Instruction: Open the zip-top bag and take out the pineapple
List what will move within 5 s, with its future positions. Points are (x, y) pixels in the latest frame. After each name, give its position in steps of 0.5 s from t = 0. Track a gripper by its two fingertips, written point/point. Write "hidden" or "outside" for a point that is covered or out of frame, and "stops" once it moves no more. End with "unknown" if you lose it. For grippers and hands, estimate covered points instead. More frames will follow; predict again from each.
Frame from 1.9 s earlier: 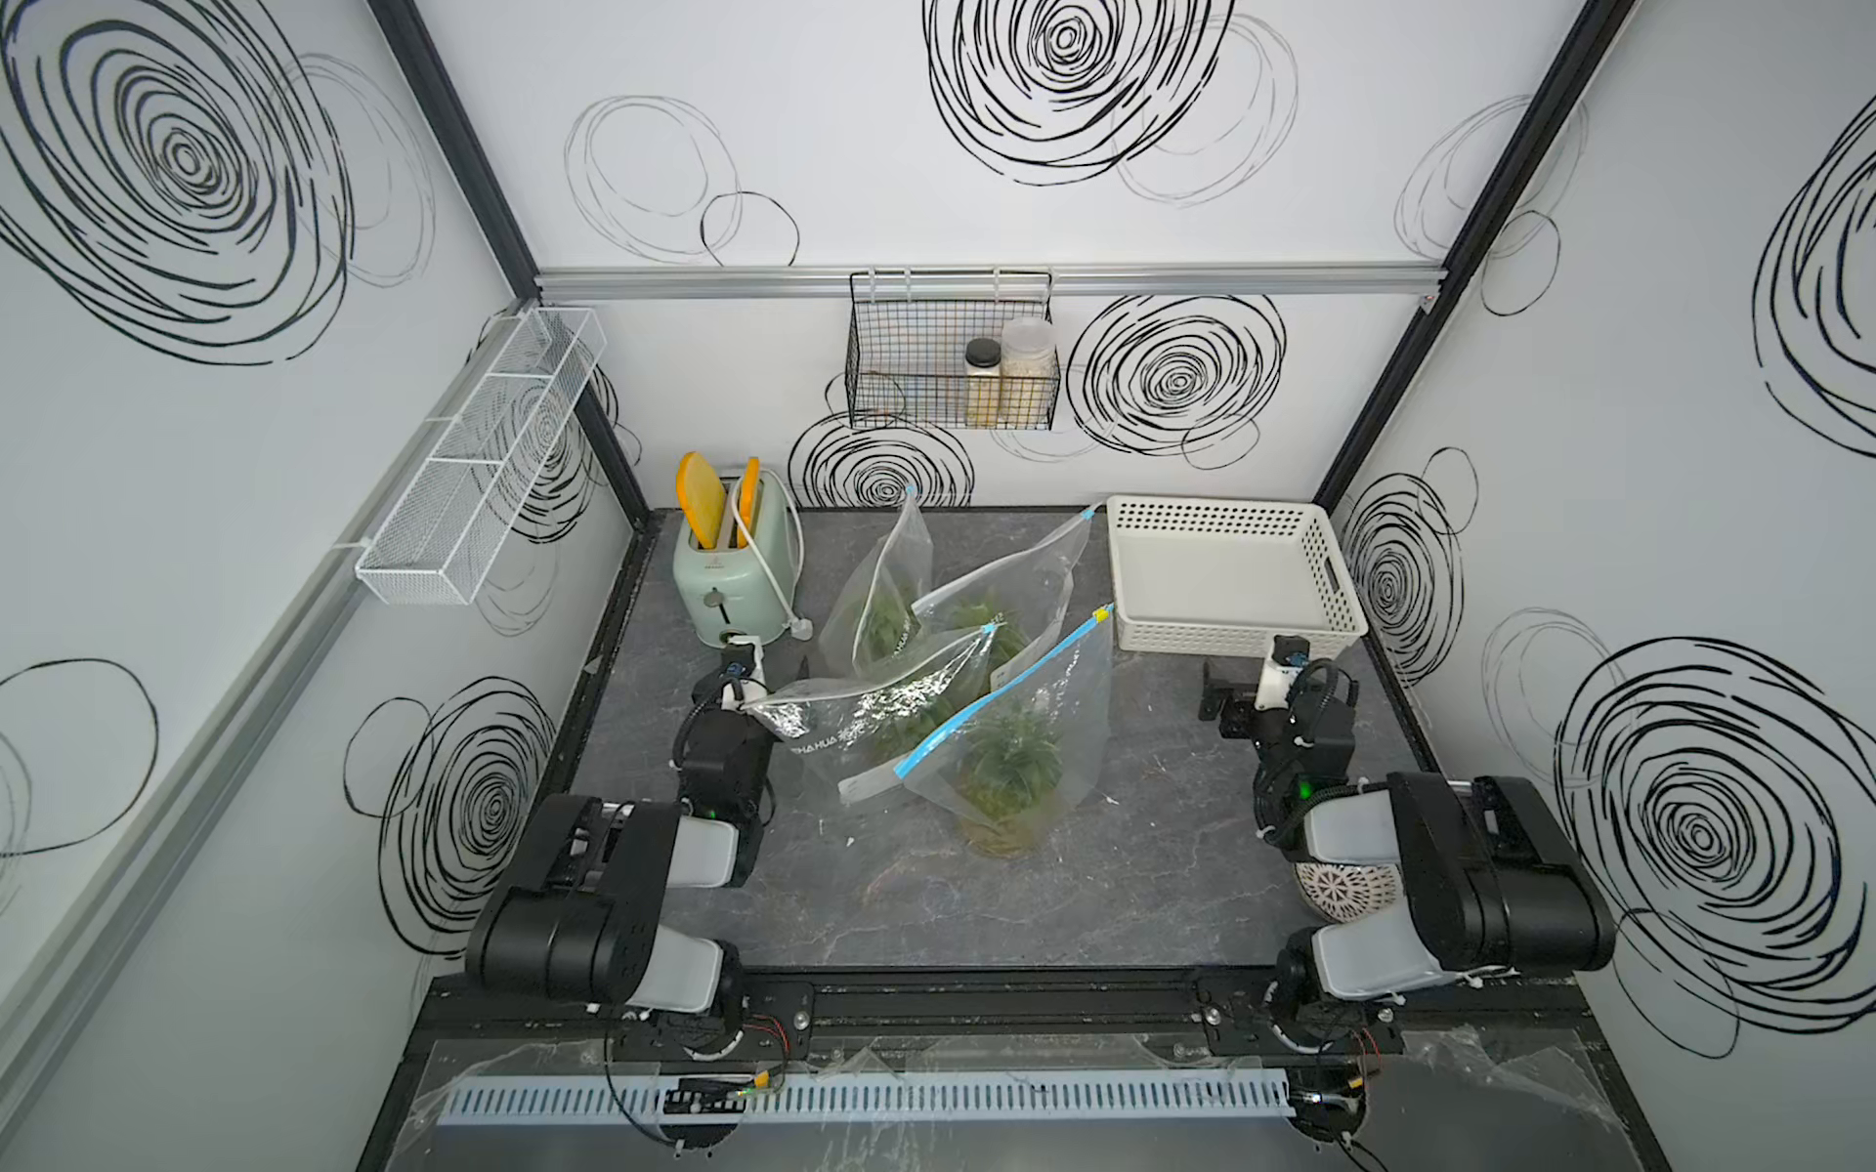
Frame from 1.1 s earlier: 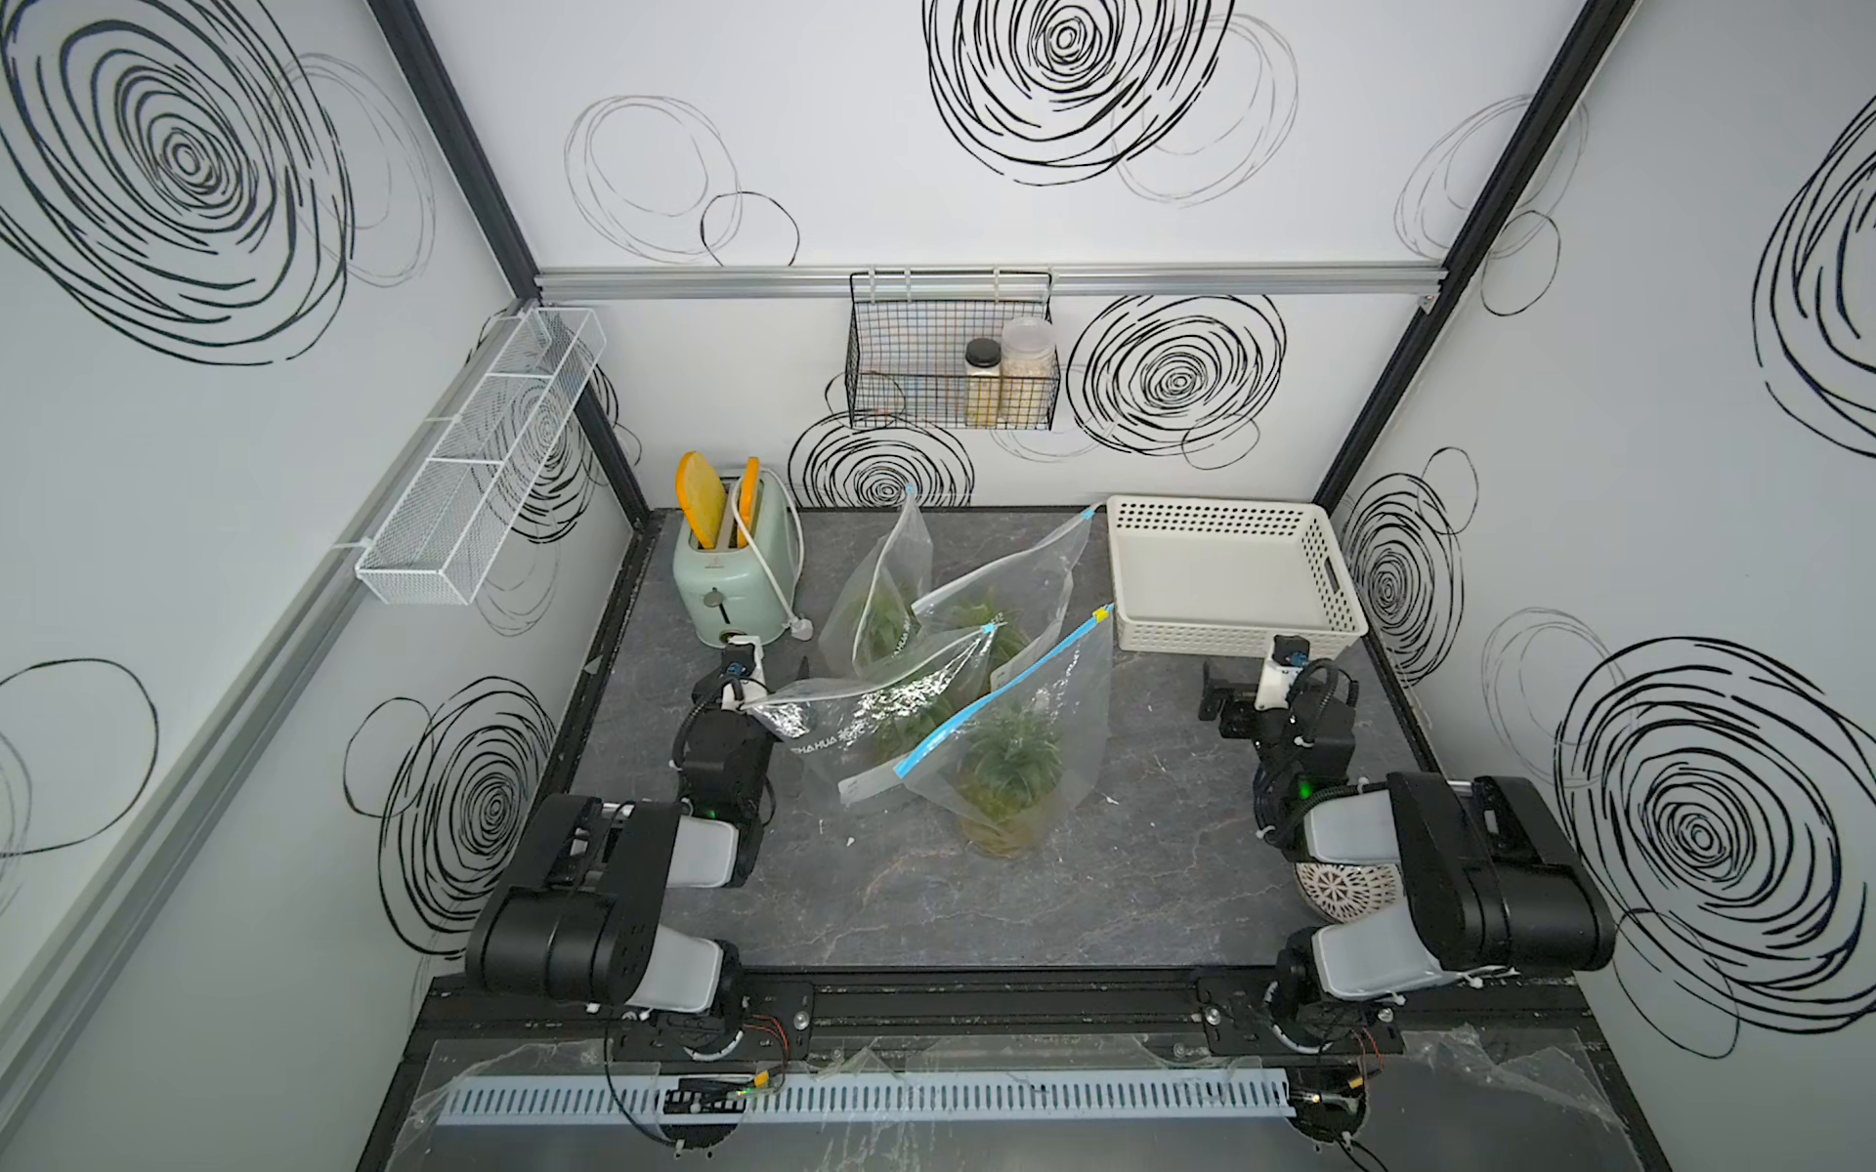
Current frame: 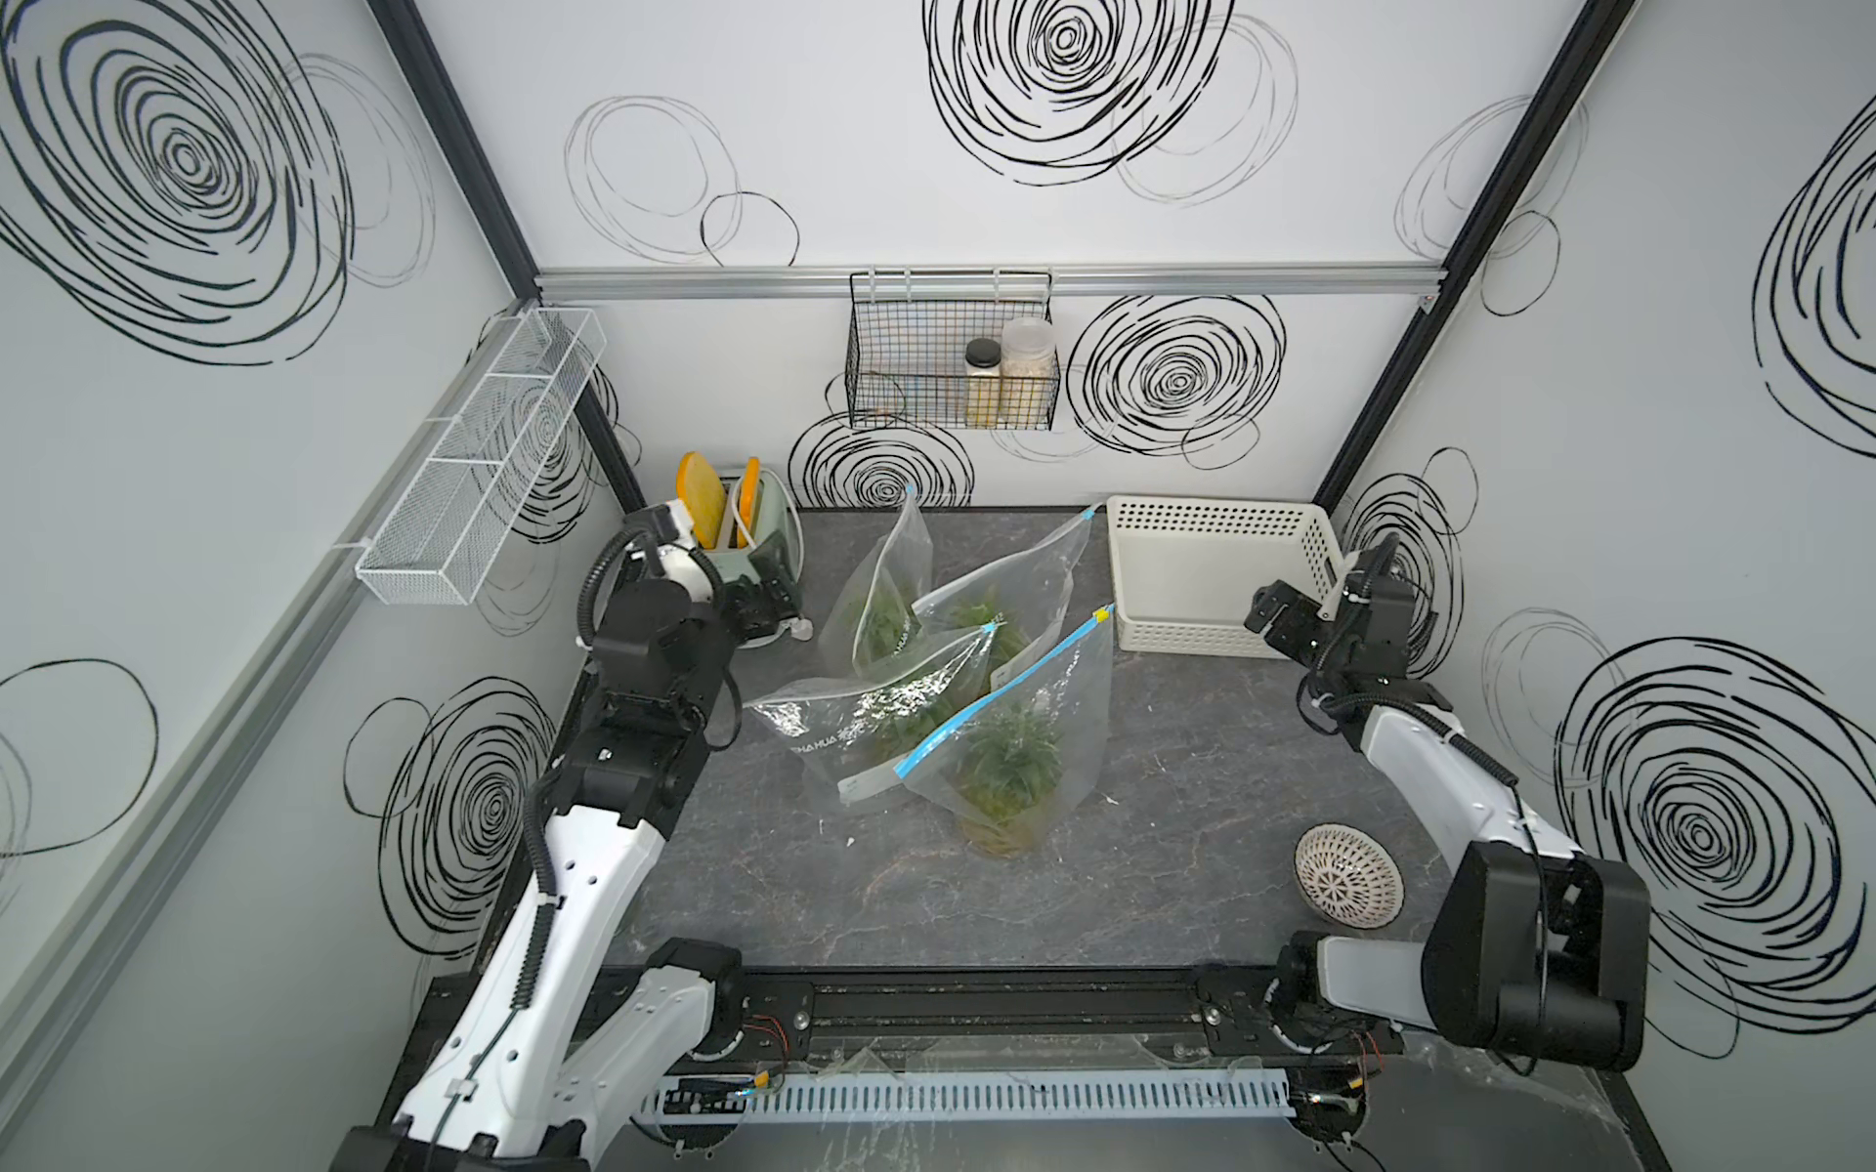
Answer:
robot's left gripper: (703, 563)/(781, 542) (991, 555)/(1071, 607) (1059, 603)/(1101, 647) (1059, 616)/(1077, 636) (1065, 638)/(1090, 667) (1091, 674)/(1092, 675) (1118, 705)/(1119, 706) (1070, 681)/(1071, 682) (1082, 687)/(1082, 688) stops
robot's right gripper: (1262, 594)/(1322, 631) (1223, 587)/(1287, 603) (1171, 605)/(1230, 602) (1155, 602)/(1205, 585) (1153, 602)/(1204, 581) (1155, 621)/(1204, 597) (1163, 658)/(1210, 625) (1166, 675)/(1191, 650) (1144, 672)/(1151, 653) (1128, 674)/(1132, 657) (1128, 659)/(1129, 654)

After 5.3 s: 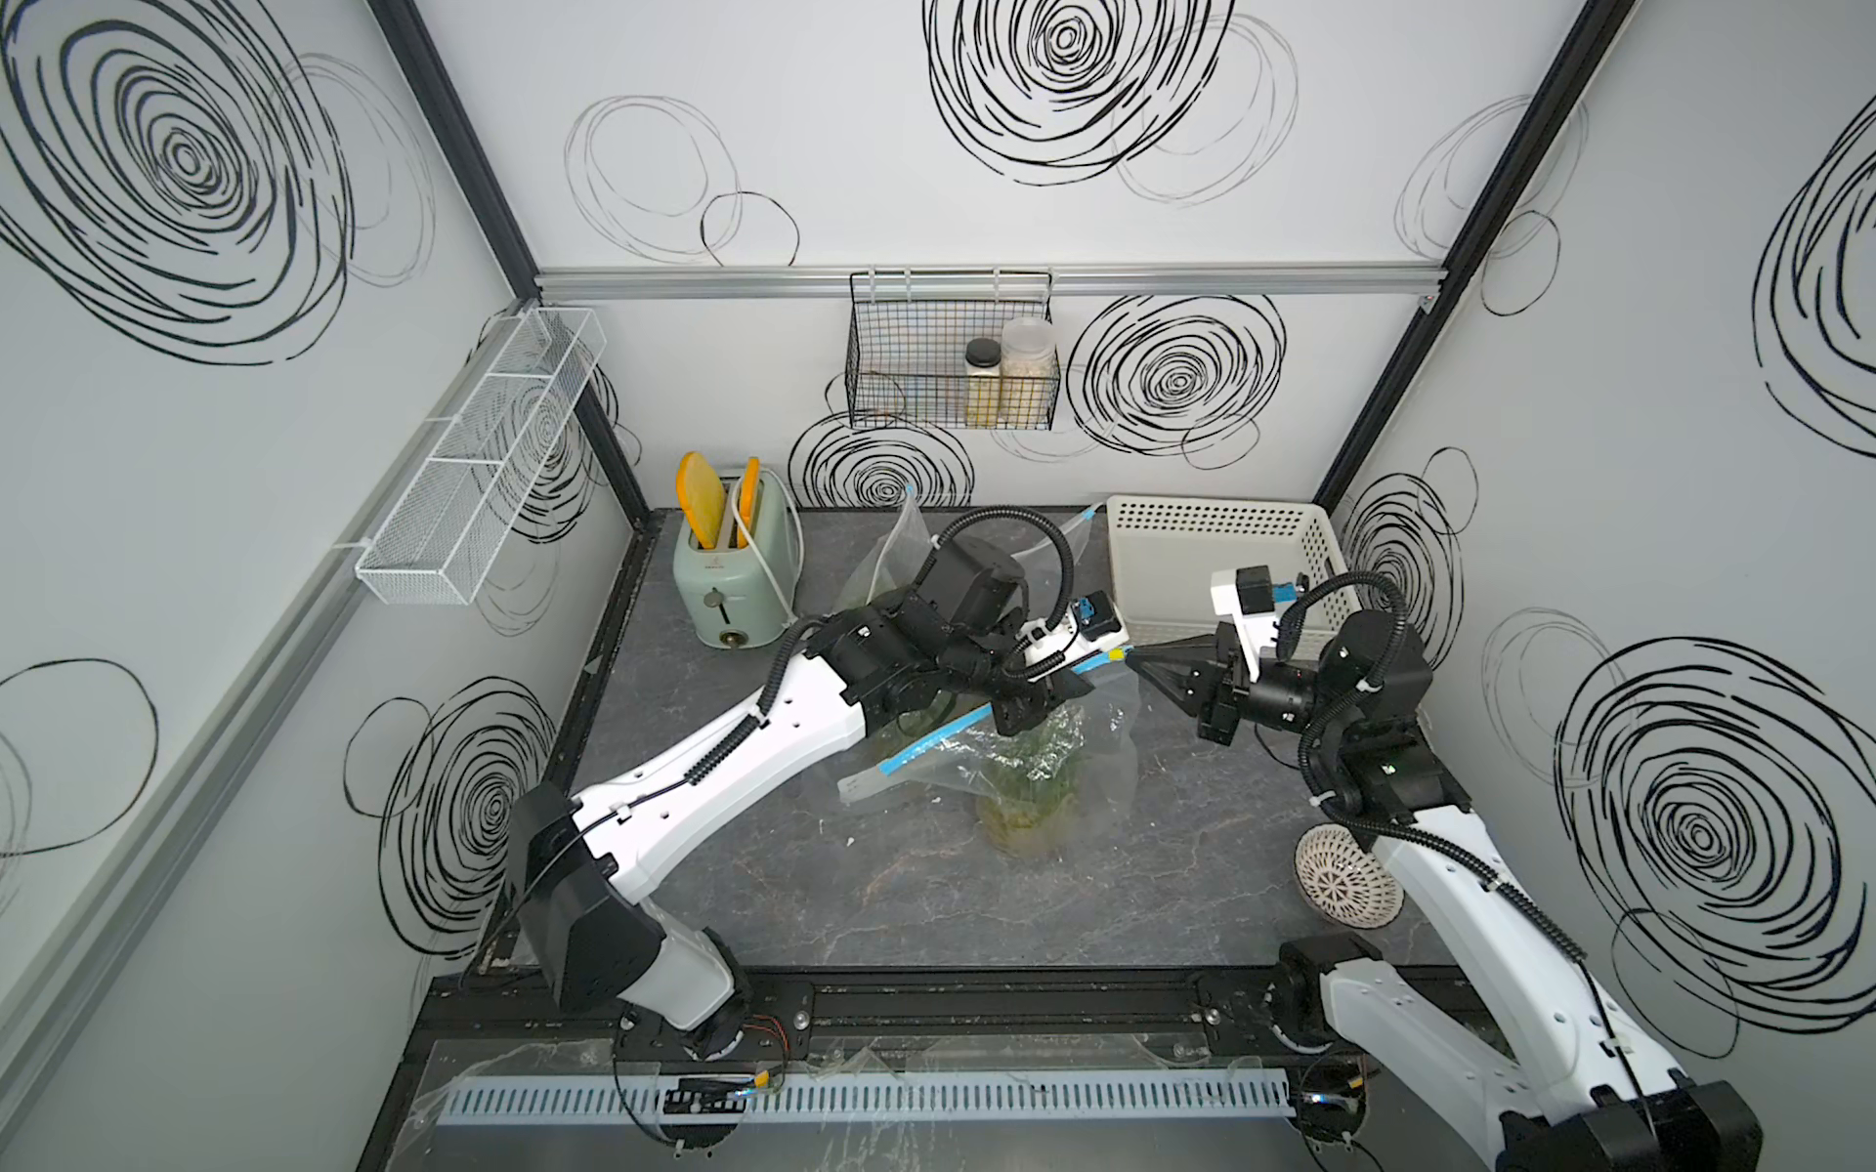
robot's left gripper: (1085, 681)/(1088, 691) (1097, 641)/(1105, 668) (1114, 646)/(1121, 674) (1119, 655)/(1120, 661) (1118, 651)/(1120, 657) (1104, 662)/(1106, 668) (1099, 671)/(1100, 676) (1104, 670)/(1105, 676) (1106, 667)/(1108, 673) (1104, 663)/(1106, 669) (1106, 650)/(1108, 656)
robot's right gripper: (1127, 657)/(1127, 656) (1127, 656)/(1128, 655) (1127, 656)/(1127, 654) (1126, 653)/(1127, 652) (1130, 646)/(1131, 645) (1155, 623)/(1156, 622) (1144, 640)/(1151, 627) (1116, 661)/(1119, 643) (1112, 662)/(1115, 648) (1111, 658)/(1111, 657) (1119, 641)/(1119, 640)

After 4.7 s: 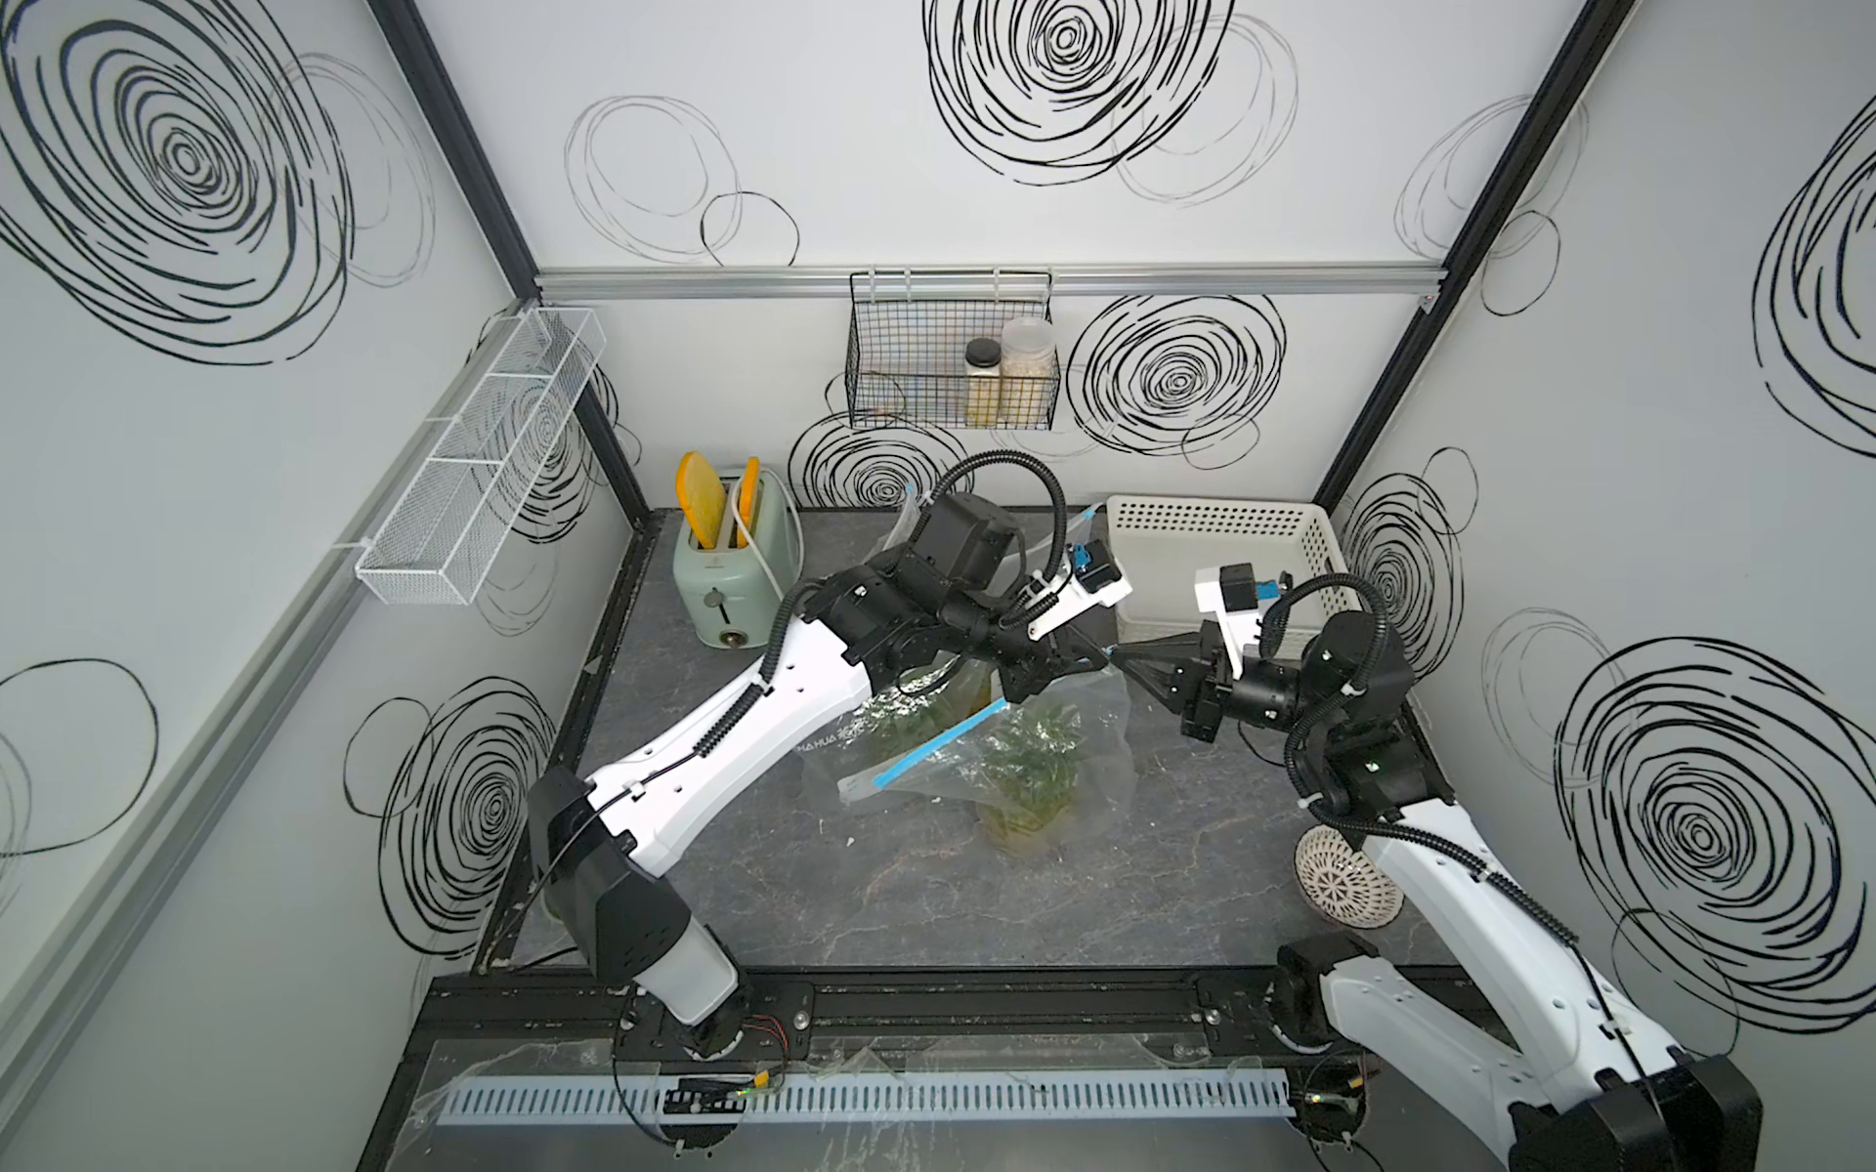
clear zip-top bag with blue zipper: (1026, 759) (1024, 759) (1023, 759) (1023, 759) (1023, 759) (1025, 757) (1042, 746) (1061, 732) (994, 756) stops
pineapple: (1029, 785) (1029, 785) (1029, 785) (1029, 785) (1029, 785) (1031, 785) (1042, 776) (1055, 765) (1005, 774) (986, 791) (982, 796)
robot's left gripper: (1104, 660)/(1106, 666) (1106, 648)/(1108, 654) (1088, 664)/(1090, 670) (1099, 660)/(1101, 667) (1091, 658)/(1093, 664) (1097, 651)/(1099, 657) (1095, 651)/(1098, 659) (1087, 658)/(1089, 665) (991, 701)/(995, 707) (1030, 694)/(1033, 700) (1034, 694)/(1037, 700)
robot's right gripper: (1112, 653)/(1113, 651) (1124, 638)/(1124, 637) (1152, 618)/(1158, 610) (1113, 657)/(1117, 634) (1096, 653)/(1096, 652) (1108, 641)/(1109, 640) (1126, 631)/(1126, 630) (1169, 618)/(1169, 617) (1217, 587)/(1217, 587) (1117, 647)/(1126, 611) (1094, 667)/(1097, 629)

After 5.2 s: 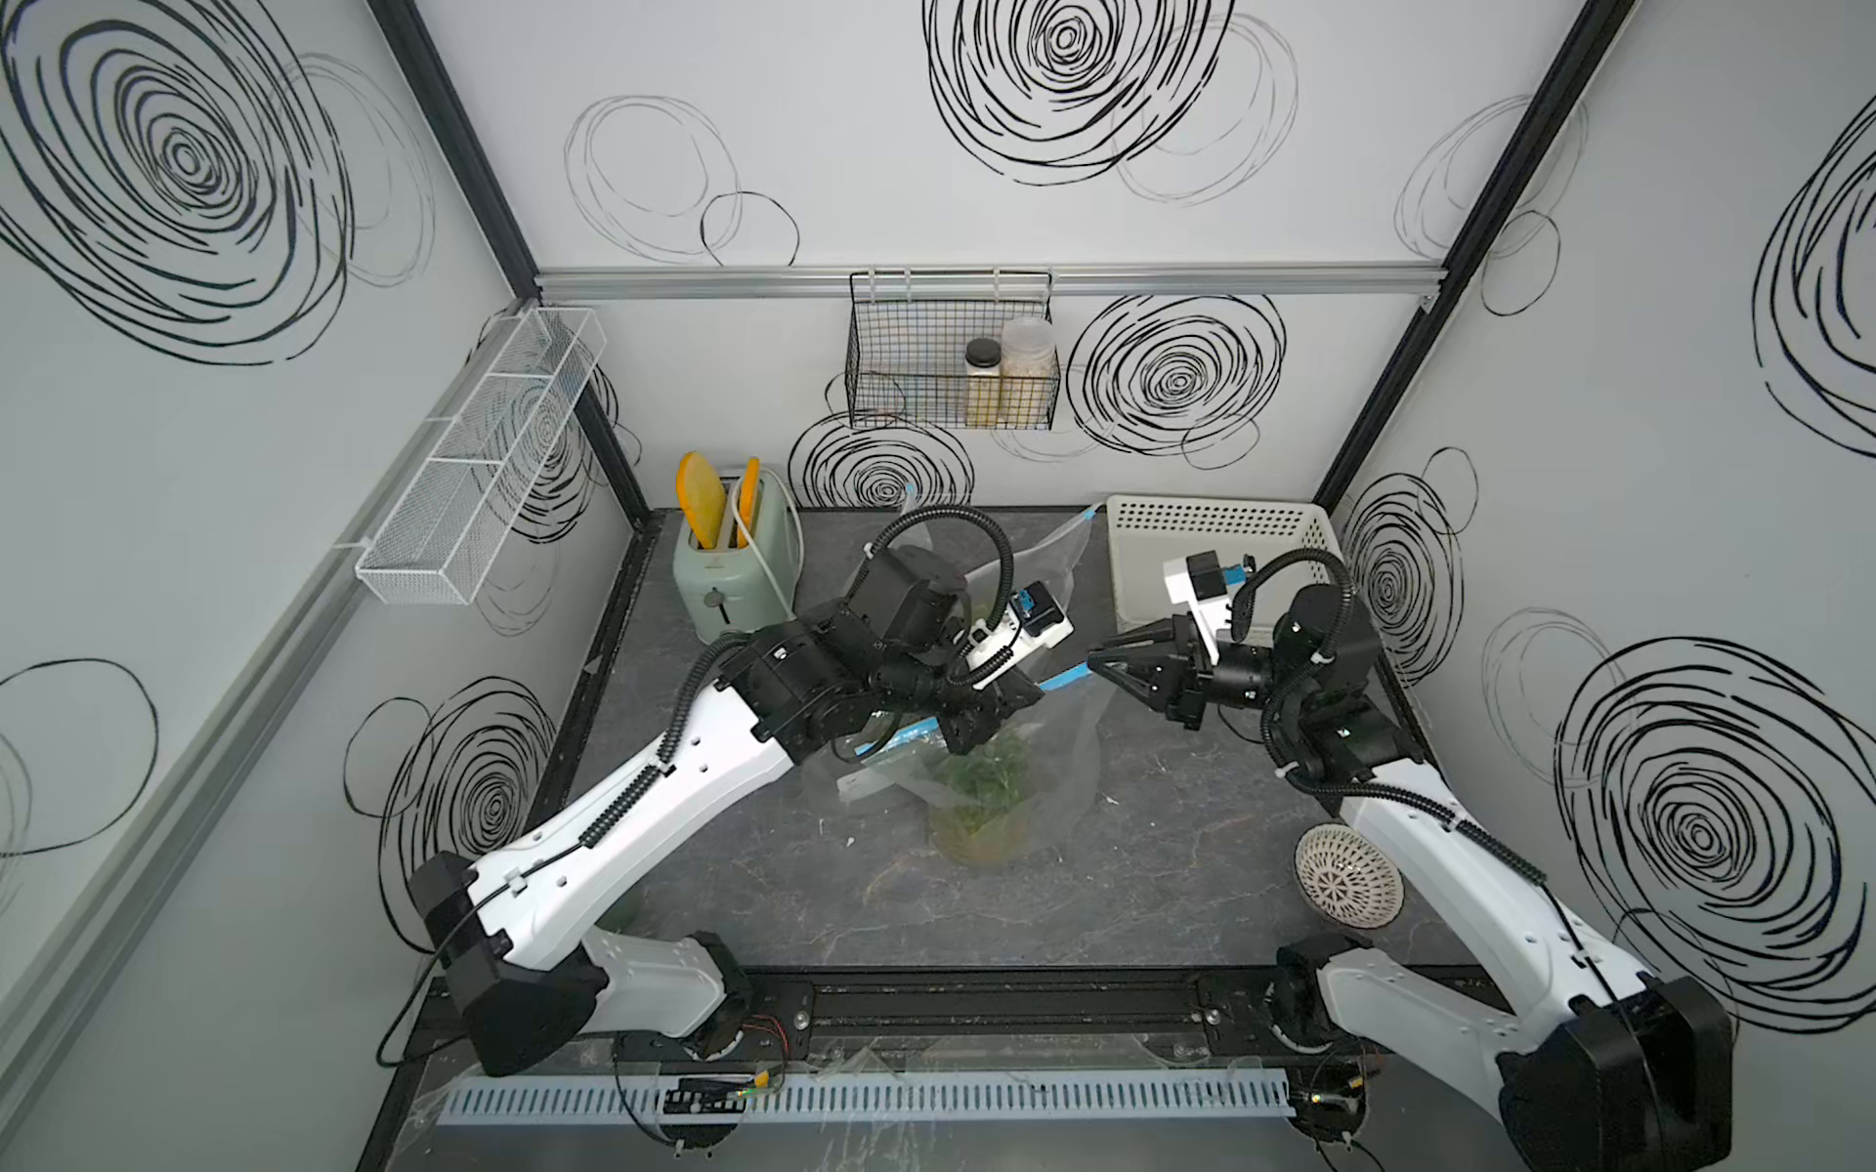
clear zip-top bag with blue zipper: (988, 765) (1004, 756) (1031, 742) (1053, 732) (1077, 725) (1084, 724) (1085, 728) (1077, 736) stops
pineapple: (982, 797) (998, 790) (1022, 776) (1037, 769) (1057, 765) (1061, 765) (1061, 767) (1059, 779) stops
robot's left gripper: (1035, 692)/(1038, 699) (1036, 683)/(1039, 690) (1037, 676)/(1041, 683) (989, 701)/(993, 708) (945, 720)/(959, 741) (1004, 646)/(1005, 648) (1042, 708)/(1043, 709) (1081, 774)/(1081, 775) (1023, 692)/(1052, 724) (1058, 731)/(1078, 755) (1072, 736)/(1089, 756)
robot's right gripper: (1089, 660)/(1090, 648) (1094, 645)/(1094, 644) (1136, 624)/(1136, 623) (1157, 611)/(1158, 610) (1172, 598)/(1177, 593) (1206, 589)/(1218, 584) (1143, 723)/(1150, 723) (1103, 709)/(1119, 713) (1135, 676)/(1165, 673) (1095, 728)/(1113, 726) (1098, 725)/(1099, 725)

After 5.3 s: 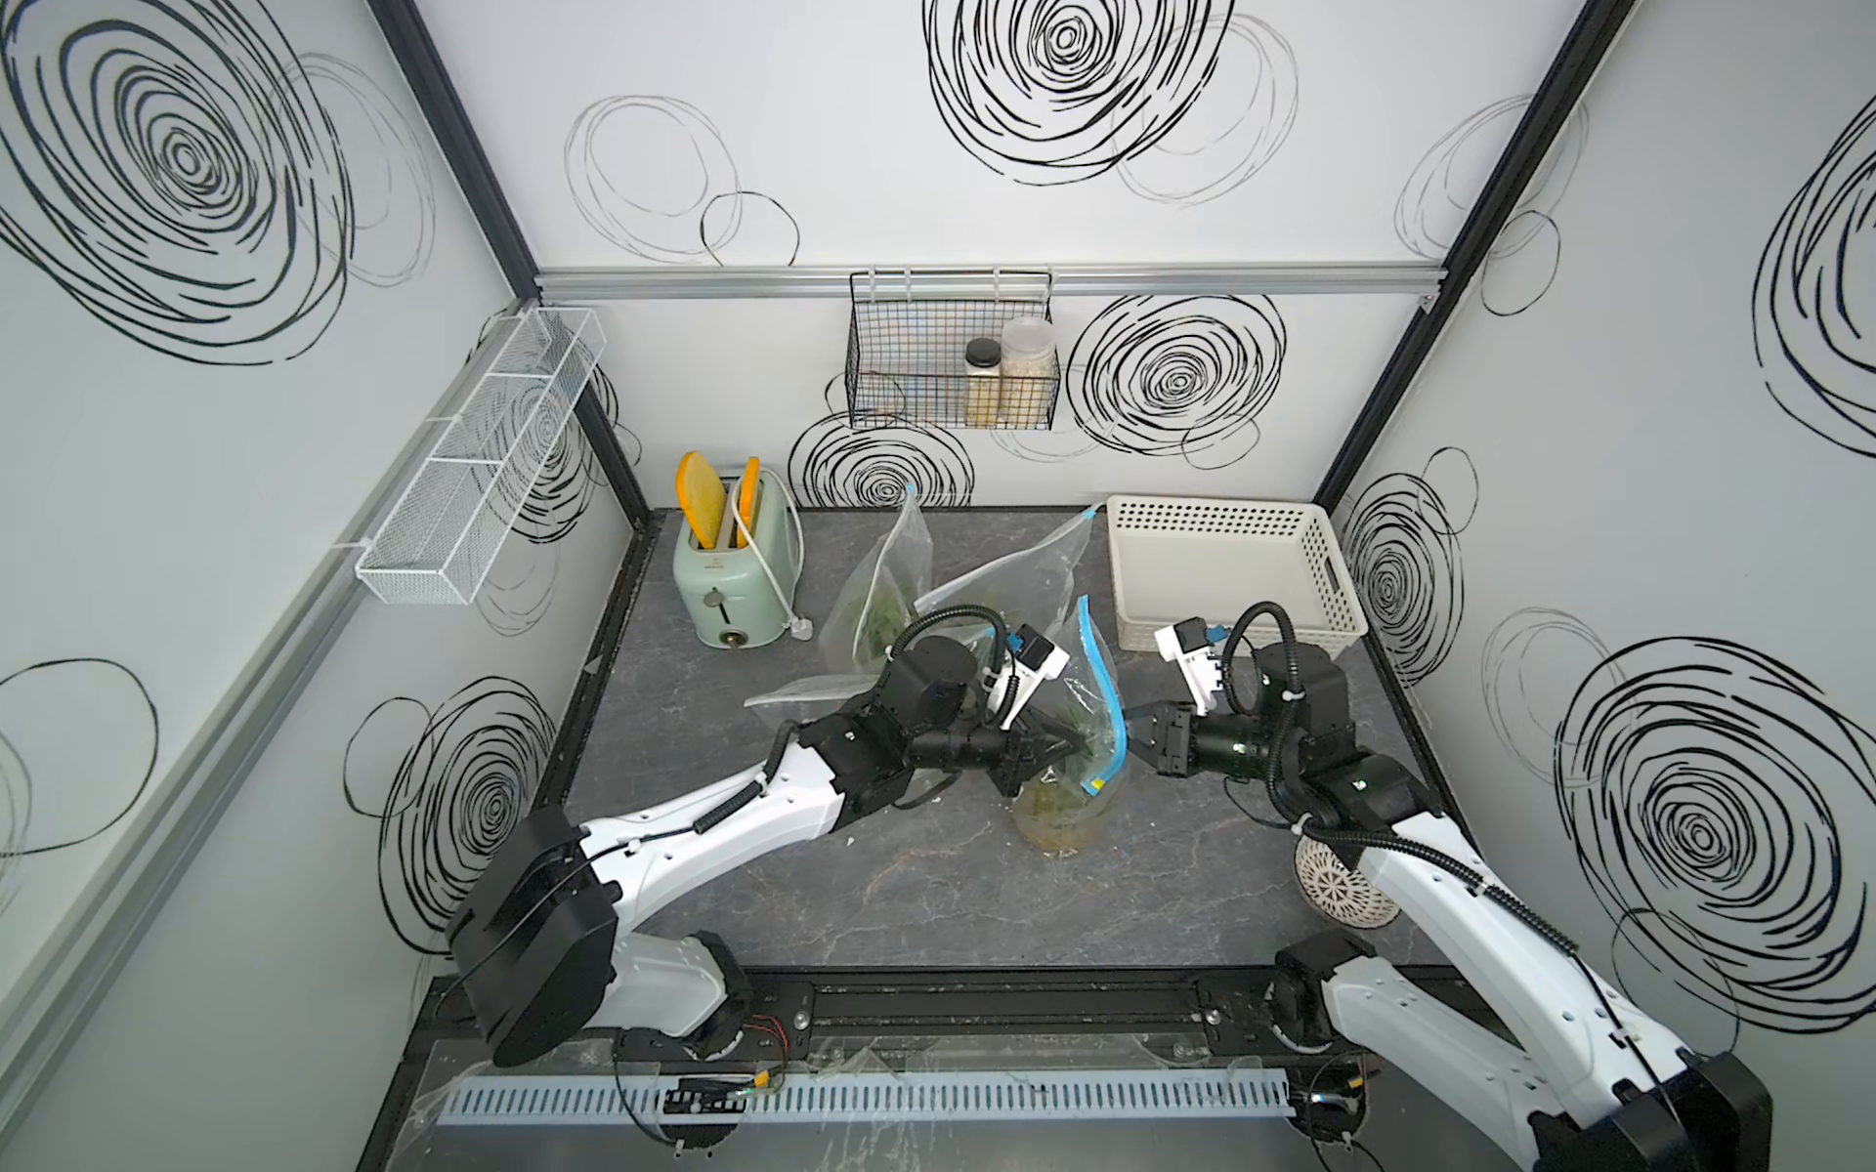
pineapple: (1061, 788) (1045, 794) (1030, 800) stops
robot's left gripper: (1082, 745)/(1083, 746) (1045, 742)/(1046, 742) (995, 755)/(996, 755) (1004, 749)/(1004, 750) (1018, 761)/(1019, 762) (1033, 753)/(1044, 767) (1036, 739)/(1059, 767) (1050, 745)/(1052, 747) (1032, 747)/(1033, 748) (979, 753)/(980, 754) (990, 748)/(990, 749)
robot's right gripper: (1099, 725)/(1100, 725) (1135, 722)/(1136, 722) (1163, 716)/(1164, 716) (1125, 699)/(1138, 691) (1068, 729)/(1084, 722) (1046, 726)/(1058, 718) (1051, 720)/(1051, 720) (1053, 721)/(1054, 721) (1096, 725)/(1097, 724) (1149, 709)/(1149, 709) (1101, 701)/(1107, 684)

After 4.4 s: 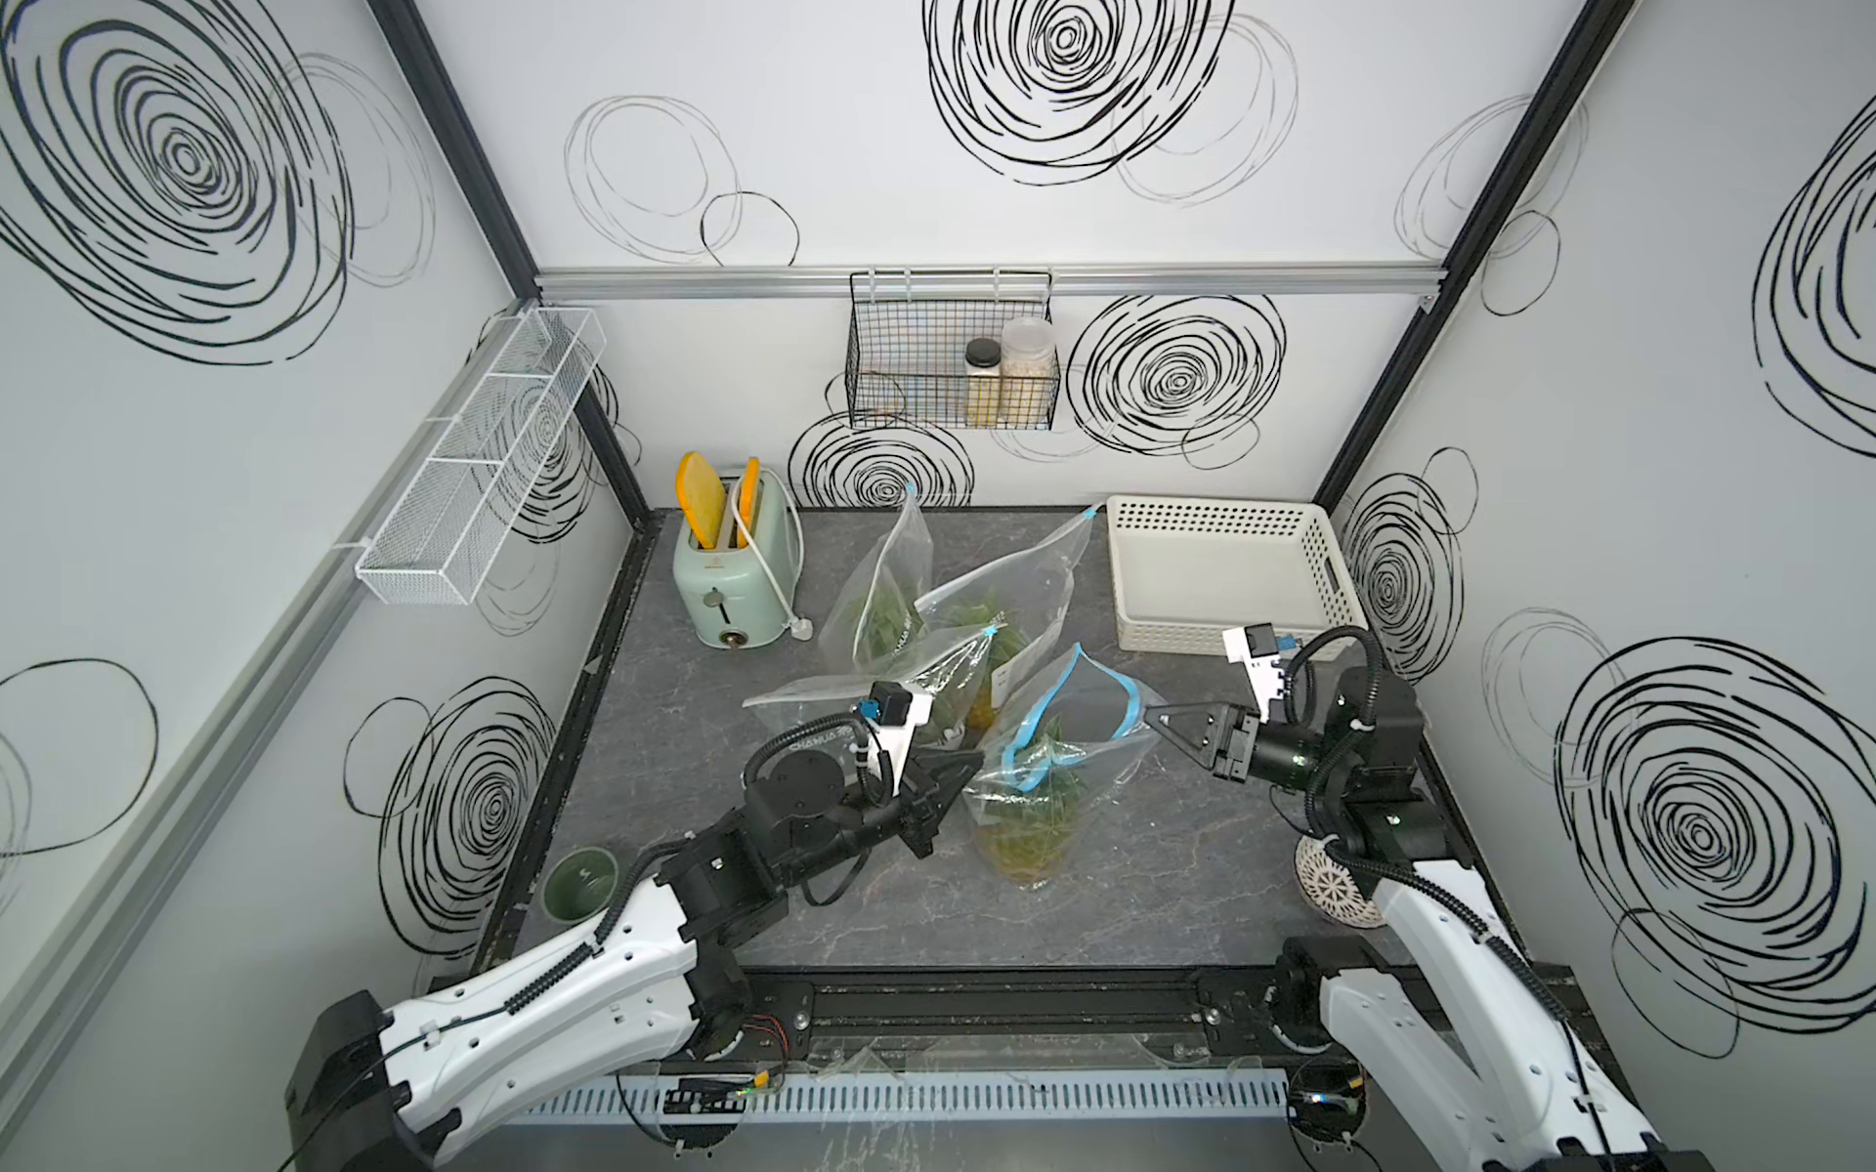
clear zip-top bag with blue zipper: (1049, 762) (1041, 756) (1037, 759) (1033, 761) (1033, 770) (1037, 774) (1106, 741) (1134, 690) (1130, 652) (1122, 634) (1118, 629)
pineapple: (1029, 809) (1029, 803) (1028, 807) (1026, 811) (1024, 812) (1023, 808) (1096, 757) (1121, 693) (1111, 666) (1108, 652) (1113, 640)
robot's left gripper: (977, 755)/(978, 756) (988, 750)/(989, 750) (978, 752)/(979, 752) (968, 762)/(969, 762) (974, 769)/(975, 770) (980, 771)/(980, 772) (984, 761)/(1027, 811) (1038, 816)/(1075, 878) (1059, 791)/(1103, 839) (1046, 745)/(1095, 778) (1041, 739)/(1094, 766)
robot's right gripper: (1148, 713)/(1148, 712) (1125, 691)/(1131, 678) (1019, 726)/(1040, 714) (1014, 730)/(1051, 711) (1020, 764)/(1062, 743) (1019, 773)/(1032, 767) (1096, 724)/(1104, 722) (1150, 627)/(1158, 625) (1151, 598)/(1158, 596) stops

